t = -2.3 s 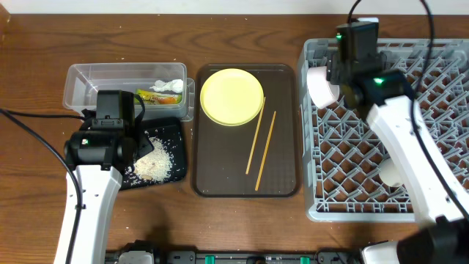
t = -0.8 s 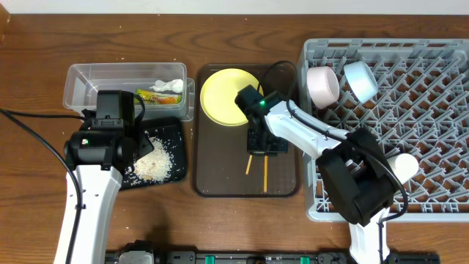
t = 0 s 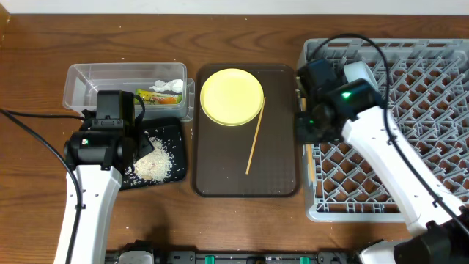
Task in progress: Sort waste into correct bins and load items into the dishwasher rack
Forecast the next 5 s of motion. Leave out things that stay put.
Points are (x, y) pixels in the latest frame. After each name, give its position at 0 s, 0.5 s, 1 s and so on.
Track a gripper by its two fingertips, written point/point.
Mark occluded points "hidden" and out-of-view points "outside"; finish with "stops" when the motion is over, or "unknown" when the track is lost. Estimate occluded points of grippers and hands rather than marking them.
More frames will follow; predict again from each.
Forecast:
wooden chopstick: (256, 136) (256, 136) (256, 136) (256, 136) (256, 136) (265, 132) (295, 126) (321, 139) (317, 155) (315, 159) (315, 159)
yellow plate: (232, 97) (232, 97) (232, 97) (232, 97) (230, 97) (228, 97) (228, 99) (228, 99) (228, 99) (228, 99) (229, 109)
robot's right gripper: (308, 135)/(308, 135) (319, 149)/(325, 148) (295, 110)/(315, 108) (248, 130)/(268, 127) (252, 151)/(264, 149) (264, 156)/(264, 156) (299, 135)/(299, 135) (327, 152)/(328, 152) (311, 134)/(332, 133) (262, 85)/(285, 82) (250, 112)/(265, 111)

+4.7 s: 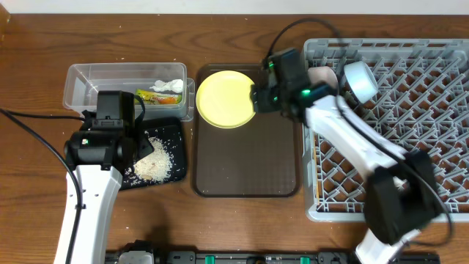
yellow plate: (228, 99) (230, 114) (246, 115) (302, 108) (352, 120) (352, 126) stops
robot's left gripper: (115, 158)/(138, 144) (115, 158)/(138, 144) (115, 159)/(138, 145) (115, 159)/(138, 146) (115, 159)/(138, 146) (115, 159)/(138, 146) (128, 146)/(152, 136) (142, 170)/(166, 164) (130, 186)/(163, 175) stops
robot's right gripper: (251, 97)/(274, 93) (257, 115)/(261, 115) (271, 120)/(271, 120) (343, 94)/(343, 94) (407, 114)/(407, 114) (363, 112)/(394, 115) (345, 107)/(384, 112) (325, 131)/(362, 134) (331, 153)/(371, 155) (330, 162)/(369, 164) (331, 164)/(371, 166)

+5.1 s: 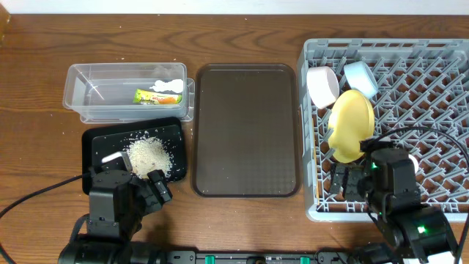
robot's left gripper: (129, 187)/(162, 173) (129, 187)/(162, 173) (129, 187)/(162, 173) (129, 187)/(162, 173) (129, 187)/(162, 173) (129, 187)/(162, 173) (128, 188)/(162, 174) (126, 175)/(158, 163) (122, 152)/(156, 145) (129, 151)/(164, 148) (129, 151)/(164, 148)
robot's right gripper: (332, 166)/(372, 169) (343, 154)/(386, 153) (348, 150)/(391, 149) (342, 149)/(385, 146) (338, 152)/(380, 147) stops

